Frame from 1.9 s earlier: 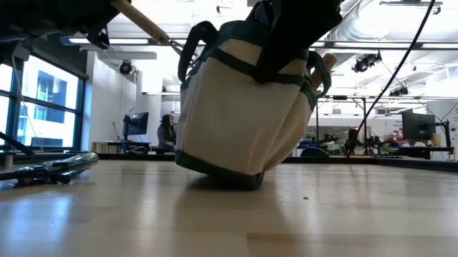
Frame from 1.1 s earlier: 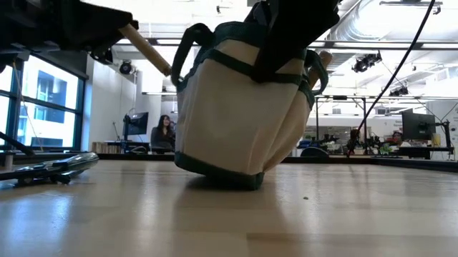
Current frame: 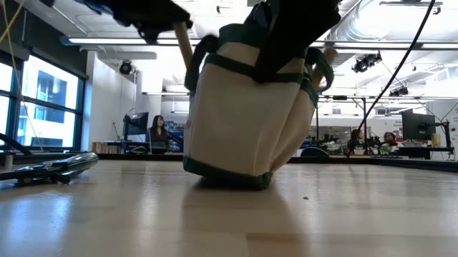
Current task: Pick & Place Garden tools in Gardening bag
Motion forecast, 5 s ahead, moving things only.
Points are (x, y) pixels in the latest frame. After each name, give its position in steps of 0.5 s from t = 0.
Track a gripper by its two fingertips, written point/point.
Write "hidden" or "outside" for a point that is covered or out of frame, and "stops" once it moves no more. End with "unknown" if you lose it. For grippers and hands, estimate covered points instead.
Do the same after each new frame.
hand rake with light wooden handle: (192, 73) (199, 92) (200, 90) (199, 87) (197, 88) (195, 91) (193, 94) stops
garden tool with brown wooden handle: (310, 94) (318, 90) (321, 89) (321, 89) (319, 89) stops
robot's left gripper: (194, 16)/(192, 12) (205, 35)/(203, 30) (208, 40)/(202, 31) (215, 32)/(206, 7) (213, 13)/outside outside (205, 0)/outside (204, 1)/outside outside outside (85, 61)/(81, 26)
robot's right gripper: (257, 81)/(257, 81) (258, 83)/(257, 83) (256, 84)/(256, 84) (257, 84)/(257, 84) (253, 82)/(253, 82) (255, 75)/(248, 81) (260, 55)/(247, 71) outside/(249, 14) outside outside outside

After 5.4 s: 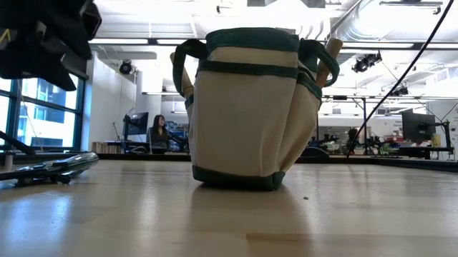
green-handled pruning shears: (41, 169) (41, 169) (41, 169) (41, 169) (41, 169) (40, 169) (34, 169) (33, 163) (62, 132) (65, 64) (61, 1)
robot's left gripper: (81, 79)/(93, 49) (32, 124)/(61, 111) (28, 139)/(58, 133) (54, 141)/(84, 131) (40, 161)/(72, 156) (29, 175)/(63, 174) (28, 176)/(44, 176) (40, 174)/(43, 174) (124, 116)/(126, 116) (113, 75)/(115, 74) outside
robot's right gripper: outside (390, 9)/(353, 28) (400, 31)/(365, 47) (392, 26)/(358, 42) (408, 16)/(369, 37) (440, 4)/(384, 29) (436, 3)/(382, 27) (435, 1)/(382, 26) (428, 7)/(380, 30) (396, 45)/(374, 42) (384, 18)/(343, 21)

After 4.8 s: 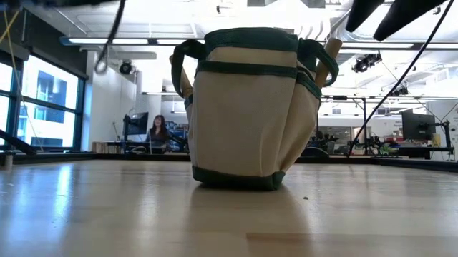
beige and green gardening bag: (251, 108) (251, 108) (251, 108) (252, 108) (237, 102) (217, 104) (198, 106) (183, 109) (185, 114) (175, 104) (169, 100)
green-handled pruning shears: (61, 1) hidden hidden hidden hidden hidden hidden hidden hidden (146, 4) (144, 20)
garden tool with brown wooden handle: (318, 89) (318, 89) (318, 89) (319, 89) (311, 88) (286, 88) (260, 88) (243, 91) (251, 96) (236, 85) (229, 80)
robot's left gripper: (103, 4)/(105, 2) outside outside outside outside outside outside outside outside outside outside
robot's right gripper: (374, 39)/(350, 29) (360, 12)/(321, 9) (345, 62)/(306, 55) (324, 75)/(308, 71) (294, 58)/(293, 58) (277, 53)/(277, 53) (230, 54)/(230, 54) (197, 55)/(197, 56) (218, 74)/(218, 74) (190, 45)/(191, 45) (186, 40)/(186, 40)

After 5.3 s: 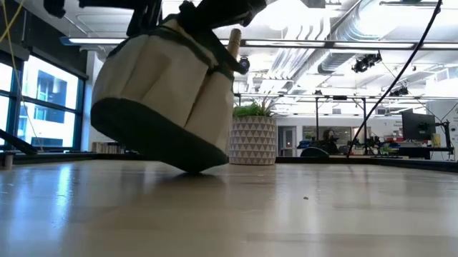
beige and green gardening bag: (165, 97) (167, 96) (168, 92) (178, 100) (187, 104) (193, 104) stops
green-handled pruning shears: (143, 29) (145, 39) (137, 34) (147, 44) (157, 52) (164, 56) stops
garden tool with brown wooden handle: (225, 77) (223, 76) (224, 74) (245, 80) (266, 84) (280, 87) stops
robot's left gripper: outside (143, 25)/(148, 22) outside outside outside outside outside outside outside outside outside
robot's right gripper: (187, 27)/(187, 27) (188, 24)/(188, 24) (189, 25)/(189, 25) (205, 35)/(205, 35) (231, 51)/(231, 51) (247, 38)/(241, 43) (248, 33)/(236, 49) outside/(242, 5) outside outside outside

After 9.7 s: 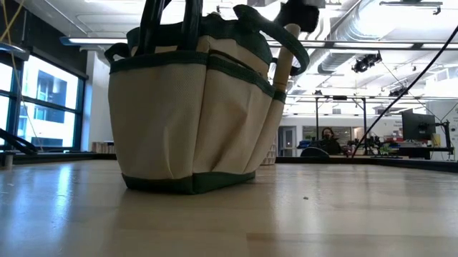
beige and green gardening bag: (194, 104) (196, 104) (199, 105) (206, 106) (219, 108) (230, 104) (265, 92) (279, 82) (293, 80) (309, 80) (318, 80)
green-handled pruning shears: (167, 57) (170, 58) (175, 59) (189, 63) (202, 67) (191, 61) (172, 40) (153, 25) (149, 19) (149, 14) (149, 11)
garden tool with brown wooden handle: (280, 86) (279, 86) (280, 86) (283, 89) (294, 91) (309, 79) (346, 38) hidden hidden hidden hidden
trowel with silver blade: (4, 46) (6, 42) (7, 39) (8, 39) (10, 37) (15, 24) (8, 5) (8, 13) (14, 17) (21, 19) (25, 21)
robot's right gripper: outside/(273, 21) (245, 40)/(251, 69) (249, 68)/(256, 83) (254, 83)/(259, 91) (267, 87)/(267, 87) (283, 77)/(283, 77) (341, 49)/(341, 49) (358, 3)/(358, 3) outside outside outside

